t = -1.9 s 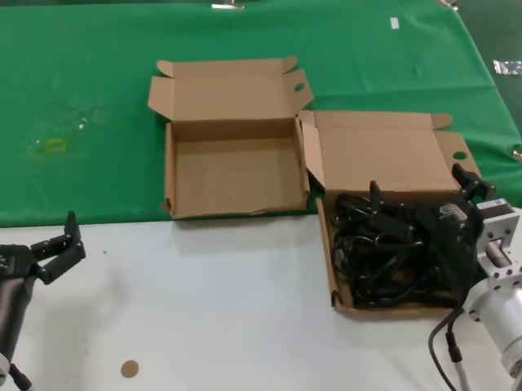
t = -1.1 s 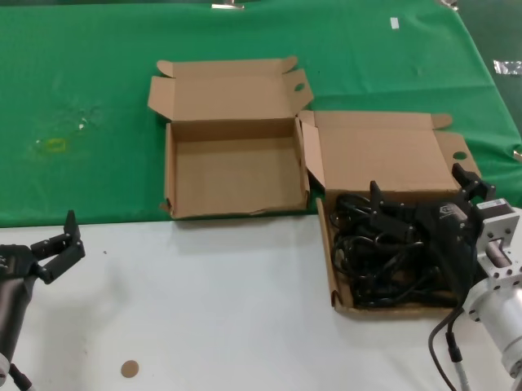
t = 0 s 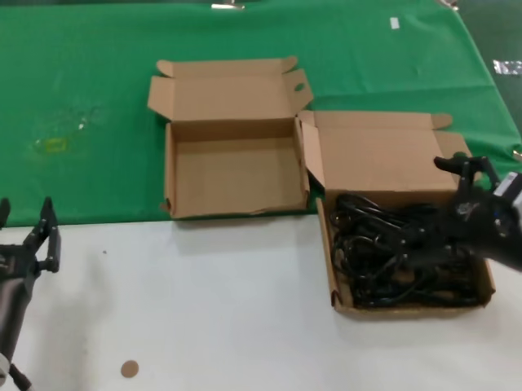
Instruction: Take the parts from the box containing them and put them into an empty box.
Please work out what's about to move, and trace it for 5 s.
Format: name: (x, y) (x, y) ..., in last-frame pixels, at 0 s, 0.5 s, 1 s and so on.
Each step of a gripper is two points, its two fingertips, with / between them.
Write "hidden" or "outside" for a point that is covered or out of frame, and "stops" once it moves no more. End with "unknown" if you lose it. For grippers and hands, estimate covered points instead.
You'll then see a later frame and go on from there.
bundled black power cord: (394, 257) (394, 257) (394, 257) (395, 255) (397, 250) (398, 245) (345, 209) (278, 167) (232, 148) (231, 148) (234, 156)
robot's left gripper: (6, 207)/(54, 204) (23, 203)/(39, 202) (28, 202)/(35, 202) stops
robot's right gripper: (384, 229)/(437, 164) (423, 263)/(437, 179) (426, 287)/(416, 205) (421, 294)/(406, 222) (425, 280)/(413, 229) (419, 257)/(414, 235) (396, 222)/(394, 207) (299, 173)/(298, 158) (240, 152)/(239, 138) (237, 152)/(235, 139) (244, 154)/(242, 139)

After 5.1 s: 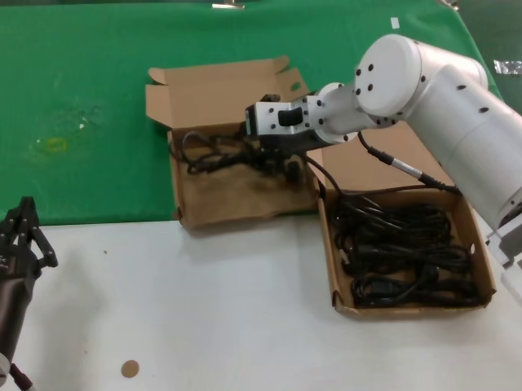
robot's left gripper: (28, 202)/(35, 202) (28, 202)/(35, 202) (26, 203)/(36, 202) (19, 204)/(43, 202) outside/(61, 206) outside/(70, 210) outside/(73, 212) stops
robot's right gripper: (242, 153)/(240, 137) (239, 152)/(235, 121) (236, 163)/(233, 104) (214, 178)/(227, 107) (215, 179)/(252, 111) (248, 176)/(304, 121) (306, 177)/(376, 141) (363, 184)/(440, 164) stops

